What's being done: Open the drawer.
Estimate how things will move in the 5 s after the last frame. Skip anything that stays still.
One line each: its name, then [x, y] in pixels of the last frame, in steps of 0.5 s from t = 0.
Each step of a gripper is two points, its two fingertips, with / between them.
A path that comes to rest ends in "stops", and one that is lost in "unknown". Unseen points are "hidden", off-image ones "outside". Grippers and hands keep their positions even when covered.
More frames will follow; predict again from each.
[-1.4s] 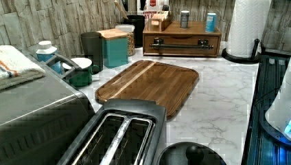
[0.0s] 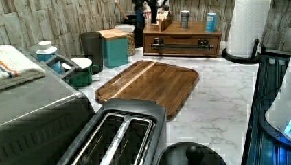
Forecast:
wooden drawer with metal handle: [181, 43] [181, 43] [181, 43] [181, 43] [181, 43] [181, 43] [182, 43] [182, 44] [183, 50] [184, 53] [185, 54]
black robot gripper: [154, 23]/[156, 14] [160, 26]/[163, 17] [167, 29]/[170, 21] [173, 32]/[178, 24] [175, 42]/[179, 34] [175, 55]/[180, 45] [177, 59]/[180, 48] [175, 60]/[179, 50] [173, 69]/[178, 58] [172, 75]/[177, 63] [170, 74]/[178, 62]

